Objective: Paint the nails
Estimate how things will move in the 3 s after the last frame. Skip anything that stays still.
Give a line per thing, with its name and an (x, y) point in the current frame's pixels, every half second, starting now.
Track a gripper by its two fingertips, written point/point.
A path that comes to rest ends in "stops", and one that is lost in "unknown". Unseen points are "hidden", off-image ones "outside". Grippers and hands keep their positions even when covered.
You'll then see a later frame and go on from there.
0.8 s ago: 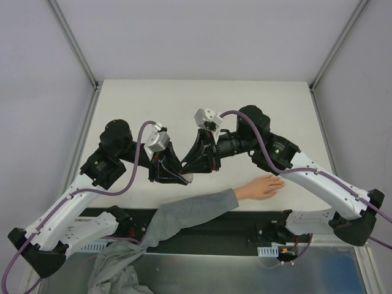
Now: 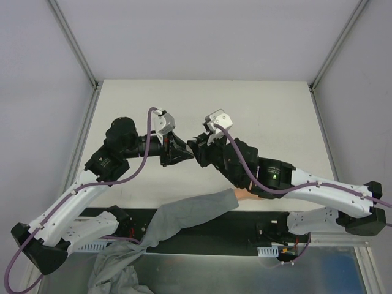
nail polish bottle: (189, 149) (189, 149) hidden hidden hidden hidden (245, 155)
robot's left gripper: (192, 148)/(194, 152) (185, 142)/(191, 153) (172, 144)/(182, 160) (170, 150)/(180, 166) (169, 154)/(179, 169) (170, 154)/(180, 169) (168, 149)/(178, 166)
robot's right gripper: (189, 141)/(192, 139) (189, 141)/(193, 140) (237, 134)/(240, 134) (259, 144)/(262, 144) (249, 147)/(252, 148) (243, 149)/(251, 150) (254, 121)/(270, 124)

